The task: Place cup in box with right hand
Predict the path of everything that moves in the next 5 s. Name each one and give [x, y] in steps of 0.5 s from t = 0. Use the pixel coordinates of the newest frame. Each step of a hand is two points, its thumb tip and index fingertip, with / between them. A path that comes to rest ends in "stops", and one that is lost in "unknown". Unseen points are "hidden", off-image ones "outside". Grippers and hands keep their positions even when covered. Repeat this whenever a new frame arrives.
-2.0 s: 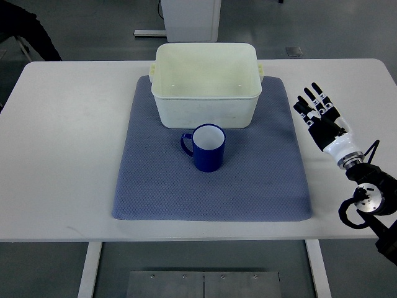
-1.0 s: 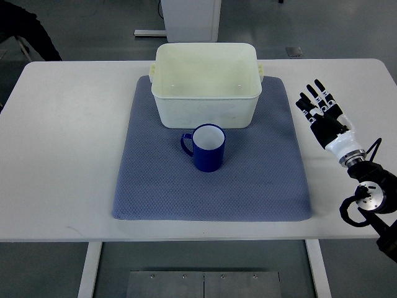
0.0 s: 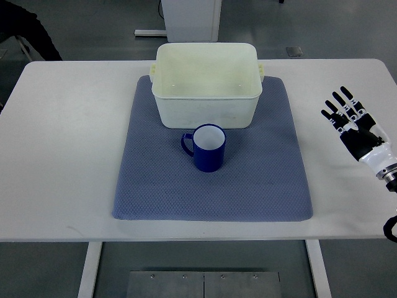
black and white robot hand: [332, 115]/[342, 88] [335, 126]/[342, 93] [331, 137]/[337, 99] [313, 145]/[318, 101] [289, 151]/[294, 102] [270, 160]/[273, 108] [244, 162]/[247, 109] [223, 165]/[228, 110] [208, 166]/[217, 112] [193, 168]/[205, 114] [188, 166]/[202, 114]

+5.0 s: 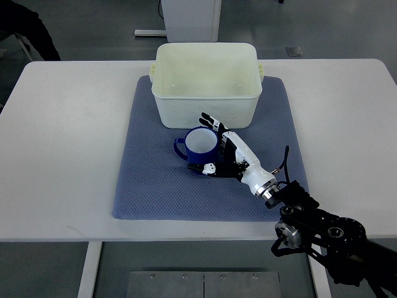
blue mug with white interior: [200, 150] [201, 150] [201, 150] [202, 150] [200, 142] [229, 136] [272, 132] [310, 104] [314, 52] [281, 25] [238, 36]
black and white robot hand: [188, 166]/[202, 114] [184, 163]/[200, 113] [181, 159]/[198, 111] [185, 158]/[195, 120] [184, 147]/[191, 115] [215, 141]/[220, 110] [257, 137]/[261, 106] [294, 110]/[299, 77] [297, 59]/[305, 22] [262, 34]/[271, 0] [220, 44]/[223, 3]

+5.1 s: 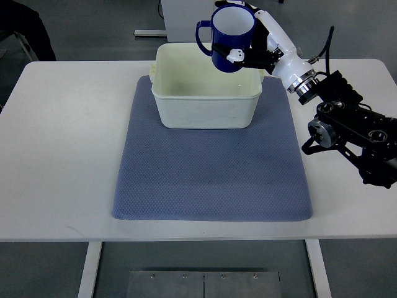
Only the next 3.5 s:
blue mug with white interior: [231, 38] [207, 54] [213, 59] [213, 70] [203, 88] [204, 95] [211, 95] [214, 95]
black and white robot hand: [213, 47]/[215, 4] [189, 62]/[194, 23] [195, 65]/[203, 30] [198, 69]/[211, 30] [198, 73]/[219, 23] [221, 68]/[248, 17] [257, 57]/[289, 11] [282, 72]/[313, 40]

